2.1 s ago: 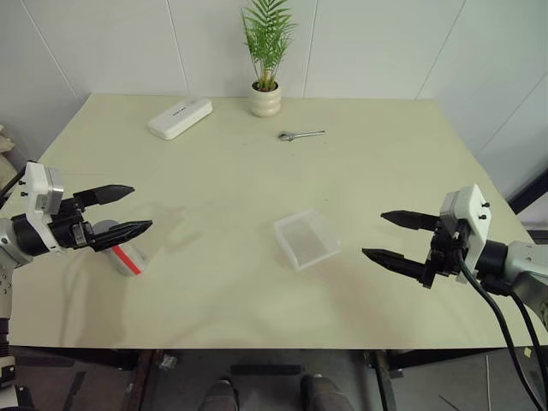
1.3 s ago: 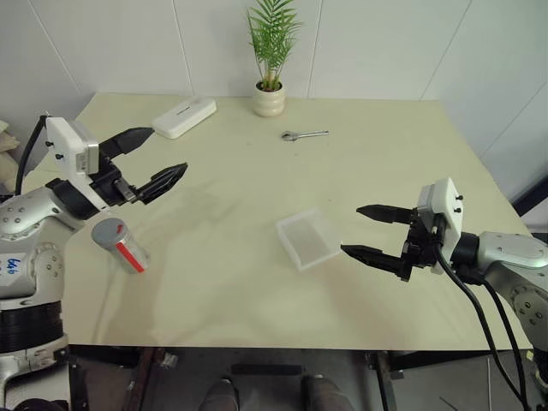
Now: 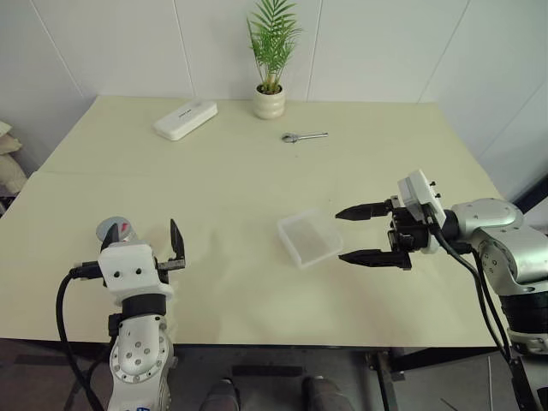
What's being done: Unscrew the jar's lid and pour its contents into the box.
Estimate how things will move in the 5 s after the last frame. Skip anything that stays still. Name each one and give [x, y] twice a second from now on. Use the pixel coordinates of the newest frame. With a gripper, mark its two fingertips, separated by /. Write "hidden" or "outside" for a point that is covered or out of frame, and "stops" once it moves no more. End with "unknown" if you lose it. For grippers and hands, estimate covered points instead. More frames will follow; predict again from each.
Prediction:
silver jar with red stripe: [126, 247] [126, 247] [127, 247] [127, 247] [126, 247] [128, 245] [148, 232] [202, 207] [252, 218] [268, 221] [274, 218]
grey lid with red arrow: [113, 229] [113, 230] [114, 230] [114, 230] [113, 230] [116, 228] [138, 214] [196, 185] [248, 194] [268, 197] [275, 194]
left gripper: [116, 223]/[171, 218] [98, 247]/[152, 235] [98, 260]/[147, 244] [103, 253]/[150, 237] [103, 245]/[142, 230] [107, 238]/[137, 226] [131, 220]/[160, 215] [190, 188]/[217, 200] [247, 196]/[261, 218] [266, 196]/[276, 224] [273, 193]/[281, 222]
right gripper: [335, 216]/[338, 257] [333, 218]/[337, 259] [333, 218]/[337, 259] [333, 218]/[337, 259] [333, 218]/[337, 259] [333, 220]/[337, 261] [333, 219]/[334, 261] [333, 206]/[325, 250] [325, 169]/[299, 211] [295, 159]/[262, 193] [283, 162]/[247, 193]

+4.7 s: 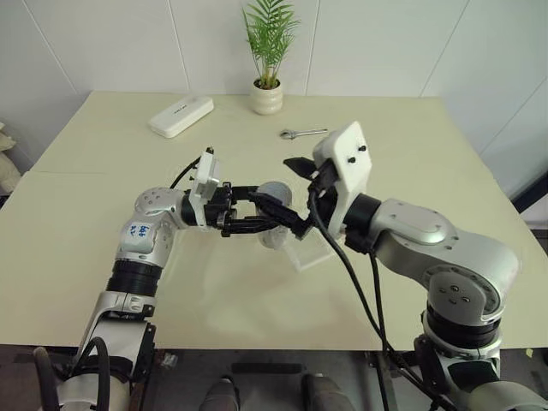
grey lid with red arrow: [274, 194] [275, 193] [276, 192] [276, 192] [275, 194] [278, 199] [283, 208] [278, 200] [270, 198] stops
left gripper: [272, 193]/[281, 223] [273, 192]/[281, 221] [274, 191]/[281, 220] [273, 191]/[280, 220] [272, 192]/[280, 223] [276, 197]/[283, 228] [279, 203]/[286, 234] [275, 202]/[283, 230] [269, 202]/[279, 231] [268, 199]/[278, 229] [268, 196]/[279, 226]
right gripper: [283, 161]/[247, 193] [283, 163]/[247, 193] [283, 166]/[247, 193] [279, 170]/[248, 194] [271, 175]/[250, 198] [268, 180]/[254, 208] [260, 183]/[246, 225] [248, 184]/[234, 238] [250, 172]/[234, 223] [249, 166]/[229, 212] [250, 167]/[229, 210]

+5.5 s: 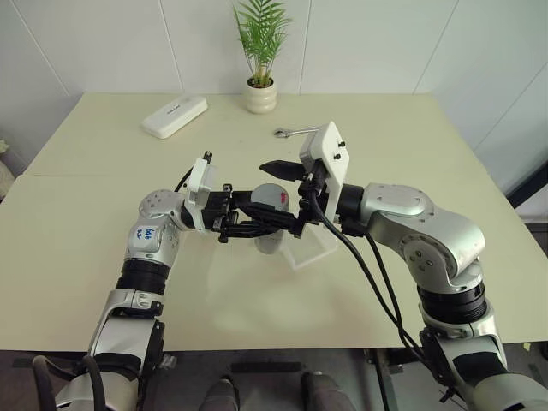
right gripper: [259, 167]/[237, 206] [275, 168]/[253, 208] [293, 169]/[270, 209] [277, 162]/[256, 204] [257, 163]/[240, 208] [247, 167]/[234, 212] [253, 169]/[241, 212] [263, 172]/[253, 215] [272, 173]/[261, 218] [275, 176]/[263, 221] [271, 177]/[260, 223]

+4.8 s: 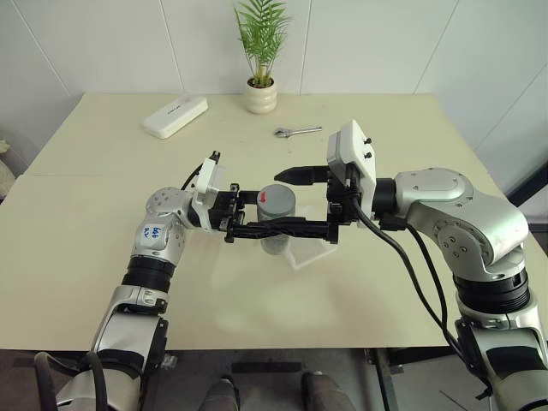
grey lid with red arrow: [277, 199] [277, 200] [277, 200] [277, 200] [277, 200] [277, 200] [278, 198] [281, 189] [282, 190] [281, 195] [294, 188]
left gripper: [276, 198]/[286, 229] [276, 198]/[286, 229] [276, 198]/[286, 229] [276, 198]/[286, 229] [276, 198]/[287, 229] [276, 198]/[287, 230] [276, 200]/[287, 231] [277, 204]/[283, 234] [280, 206]/[289, 235] [280, 204]/[289, 232] [268, 213]/[273, 239]
right gripper: [273, 177]/[261, 223] [269, 179]/[259, 223] [267, 182]/[257, 223] [265, 182]/[256, 220] [265, 177]/[257, 215] [264, 182]/[257, 218] [264, 180]/[258, 213] [267, 169]/[261, 203] [268, 168]/[261, 202] [268, 173]/[261, 208] [283, 168]/[274, 201]

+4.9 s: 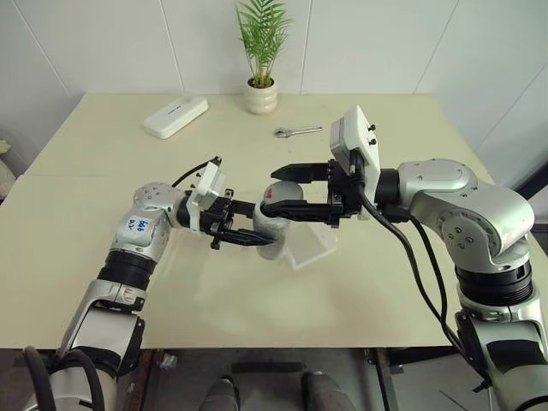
silver jar with red stripe: [271, 227] [259, 221] [240, 201] [241, 191] [253, 176] [283, 182] [304, 182] [319, 180] [318, 145] [259, 166] [249, 199]
grey lid with red arrow: [283, 195] [338, 159] [366, 232] [371, 248] [367, 251] [374, 252] [377, 253] [380, 253] [381, 253] [377, 252] [372, 250]
left gripper: [271, 214]/[275, 241] [257, 206]/[264, 233] [235, 189]/[247, 213] [237, 182]/[248, 203] [250, 165]/[259, 188] [291, 170]/[289, 194] [311, 173]/[309, 187] [323, 176]/[327, 183] [320, 147]/[326, 140] [252, 157]/[269, 172] [243, 190]/[259, 202]
right gripper: [271, 175]/[263, 209] [331, 141]/[317, 168] [366, 218]/[347, 230] [373, 235]/[354, 247] [381, 218]/[354, 239] [378, 226]/[358, 259] [377, 225]/[358, 262] [379, 220]/[359, 257] [379, 217]/[359, 253] [378, 210]/[362, 249] [366, 208]/[355, 247]

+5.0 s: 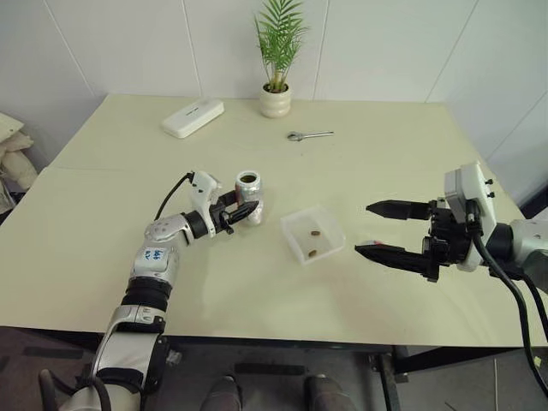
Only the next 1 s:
silver jar with red stripe: [249, 199] [245, 206] [242, 209]
left gripper: [243, 190]/[259, 202] [232, 194]/[255, 218] [211, 208]/[223, 237]
right gripper: [366, 208]/[355, 247] [364, 212]/[355, 253] [377, 225]/[371, 268]

